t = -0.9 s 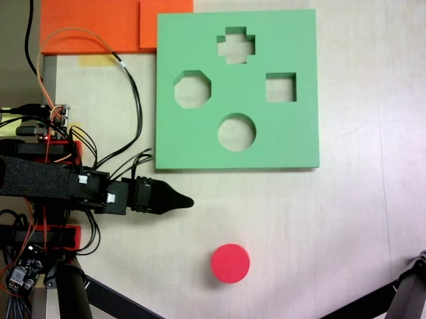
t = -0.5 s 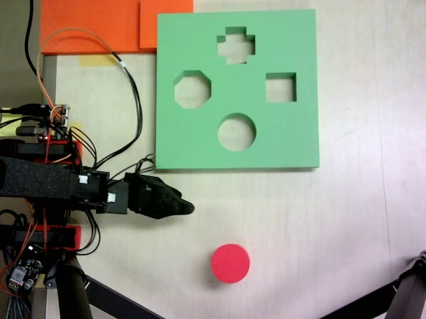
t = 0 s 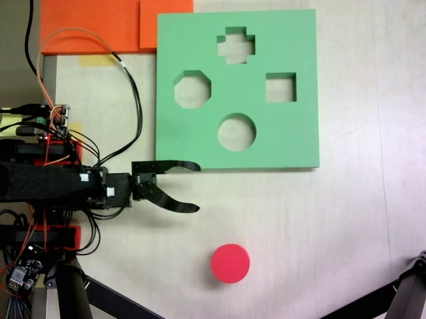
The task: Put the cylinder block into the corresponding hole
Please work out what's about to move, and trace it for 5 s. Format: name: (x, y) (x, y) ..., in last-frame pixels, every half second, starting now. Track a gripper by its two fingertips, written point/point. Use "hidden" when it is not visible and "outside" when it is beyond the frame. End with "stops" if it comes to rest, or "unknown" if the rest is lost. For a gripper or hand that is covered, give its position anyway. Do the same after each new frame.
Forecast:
red cylinder block: (230, 263) (230, 263) (230, 263) (232, 262) (235, 260) (238, 259) (240, 242) (239, 198) (238, 154) (236, 125) (236, 127)
black robot gripper: (199, 169)/(198, 209) (218, 183)/(206, 234) (231, 214)/(210, 261) (244, 236)/(218, 279) (253, 241)/(227, 284) (257, 242)/(232, 285) (259, 227)/(240, 268) (253, 181)/(245, 223) (247, 134)/(251, 179) (241, 103)/(253, 148) (236, 106)/(249, 151)

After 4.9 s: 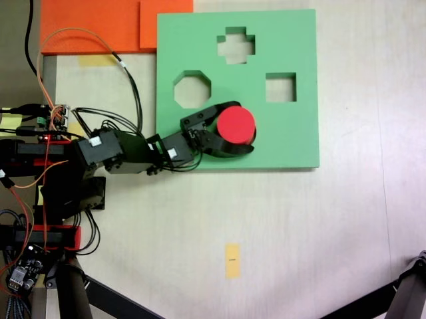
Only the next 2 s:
black robot gripper: (240, 105)/(253, 148) (220, 112)/(231, 161) (211, 141)/(218, 174) (202, 170)/(206, 187) (193, 199)/(193, 199)

